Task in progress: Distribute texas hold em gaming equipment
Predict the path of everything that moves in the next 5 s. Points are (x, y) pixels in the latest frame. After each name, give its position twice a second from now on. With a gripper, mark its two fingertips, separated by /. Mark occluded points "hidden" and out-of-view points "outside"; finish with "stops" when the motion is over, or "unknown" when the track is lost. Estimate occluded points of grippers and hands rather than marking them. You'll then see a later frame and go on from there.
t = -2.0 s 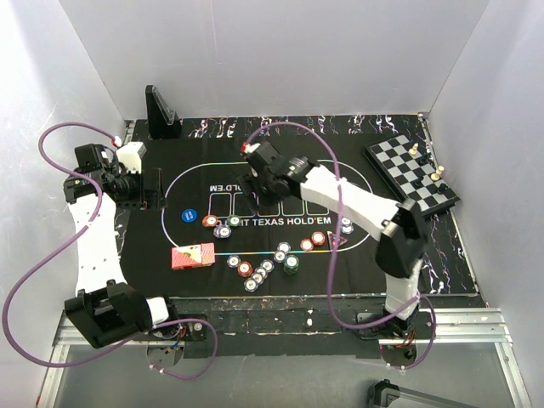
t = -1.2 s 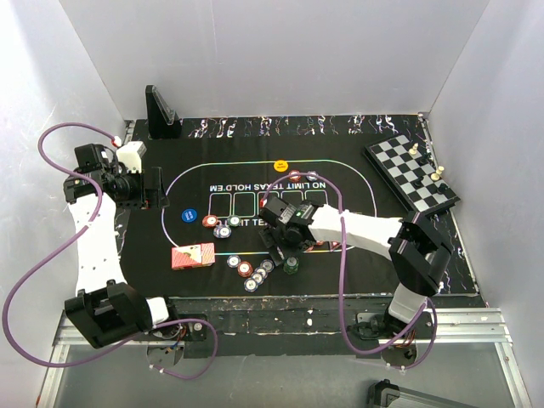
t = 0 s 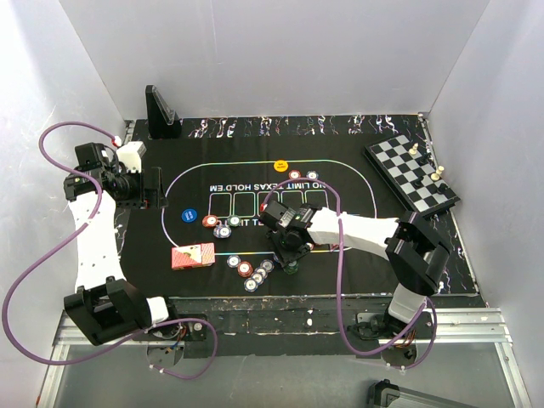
green poker chip stack: (292, 262) hidden (308, 184) hidden hidden hidden hidden hidden (330, 179) stops
robot's right gripper: (284, 265)/(296, 259) (288, 237)/(301, 232) (295, 186)/(308, 185) (304, 185)/(316, 185) (320, 182)/(332, 183) (323, 170)/(337, 172) (320, 171)/(344, 174) (282, 234)/(308, 226) (278, 267)/(303, 256) (281, 270)/(298, 262) (284, 270)/(296, 264)

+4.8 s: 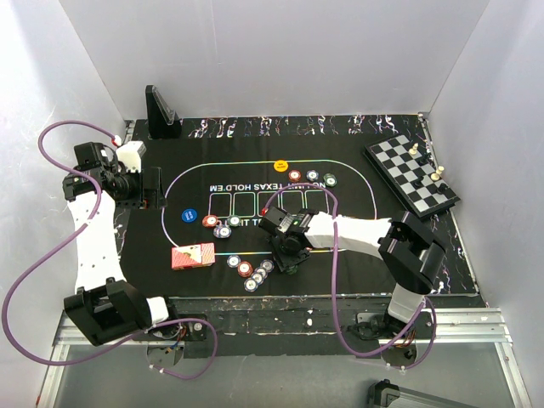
green poker chip stack: (292, 263) (292, 261) hidden hidden (326, 218) stops
robot's left gripper: (139, 203)/(167, 204) (139, 203)/(167, 204) (139, 203)/(167, 204) (139, 203)/(168, 205) (158, 212)/(182, 220) (179, 229)/(193, 252) (191, 241)/(193, 269) (194, 244)/(193, 270) (192, 245)/(192, 271) (194, 250)/(192, 272) (193, 255)/(192, 272)
robot's right gripper: (283, 270)/(296, 264) (285, 264)/(297, 258) (317, 219)/(330, 219) (322, 220)/(335, 220) (319, 218)/(340, 218) (314, 190)/(338, 192) (307, 196)/(330, 197) (305, 198)/(328, 199) (305, 199)/(327, 199) (307, 198)/(324, 198) (303, 200)/(321, 200)

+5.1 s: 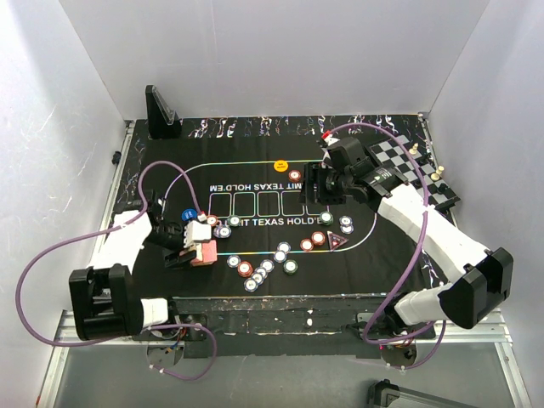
red card box with deck: (196, 254) (217, 201) (234, 196) stops
robot's left gripper: (194, 249)/(193, 266) (213, 197)/(214, 216) (227, 193)/(229, 211) (231, 192)/(232, 210) (230, 191)/(233, 209) (233, 168)/(243, 194) (231, 186)/(239, 216) (237, 183)/(239, 212) (234, 184)/(236, 214) (232, 184)/(235, 214) (232, 193)/(233, 213)
robot's right gripper: (297, 201)/(317, 200) (259, 189)/(274, 195) (243, 188)/(256, 195) (236, 188)/(244, 195) (238, 190)/(240, 194) (241, 190)/(242, 194) (244, 194)/(245, 197) (245, 192)/(246, 196) (244, 190)/(245, 194) stops

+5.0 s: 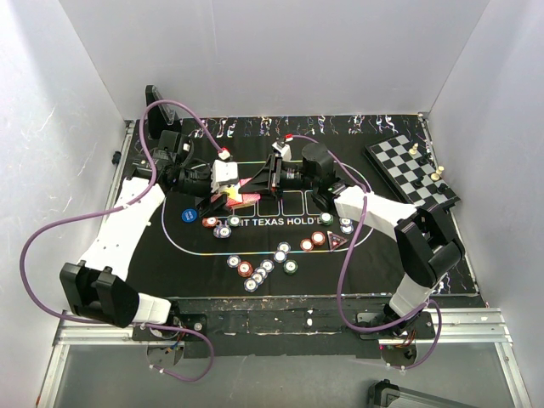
red card box with deck: (236, 196) (235, 199) (235, 201) (235, 207) stops
red-backed playing card: hidden hidden hidden hidden hidden hidden (249, 201) (255, 200) (261, 197) (270, 190) (279, 175)
robot's left gripper: (232, 193)/(233, 213) (231, 198)/(232, 218) (231, 198)/(232, 218) (231, 205)/(231, 224) stops
robot's right gripper: (240, 190)/(241, 194) (241, 195)/(250, 206) (241, 197)/(250, 205) (244, 198)/(249, 203) (243, 200)/(249, 205) (244, 199)/(250, 204) (252, 198)/(256, 201) (261, 194)/(264, 197) (268, 191)/(270, 192) (281, 182)/(281, 182) (291, 165)/(291, 165)

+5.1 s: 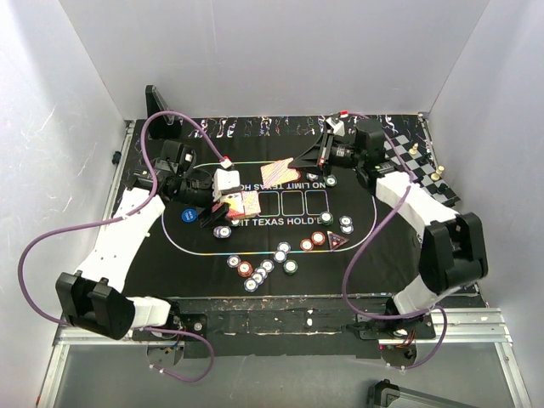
red-backed playing card: (280, 173) (248, 173) hidden hidden hidden hidden hidden (207, 204) stops
robot's right gripper: (289, 165)/(289, 165) (242, 167)/(242, 167) (219, 188)/(219, 188) (216, 191)/(218, 192) (217, 186)/(232, 196) (252, 154)/(264, 167) (248, 182)/(257, 191) (245, 196)/(253, 203) (248, 194)/(252, 200) (258, 190)/(260, 195) (252, 184)/(258, 193)

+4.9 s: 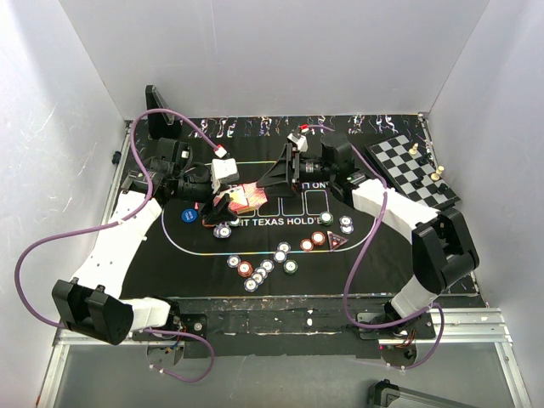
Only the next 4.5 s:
red card box with deck: (240, 200) (240, 200) (240, 200) (241, 198) (242, 197) (244, 196) (246, 196) (250, 195) stops
red-backed playing card: hidden (251, 196) (259, 196) (264, 193) (270, 189) (278, 180) (286, 162) (282, 156) (270, 165) (265, 169)
robot's right gripper: (257, 184)/(262, 193) (247, 192)/(250, 197) (258, 194)/(260, 197) (264, 189)/(266, 192) (271, 183)/(272, 186) (281, 179)/(281, 179) (291, 158)/(291, 158) (288, 150)/(288, 150) (271, 161)/(271, 161) (266, 156)/(279, 168)

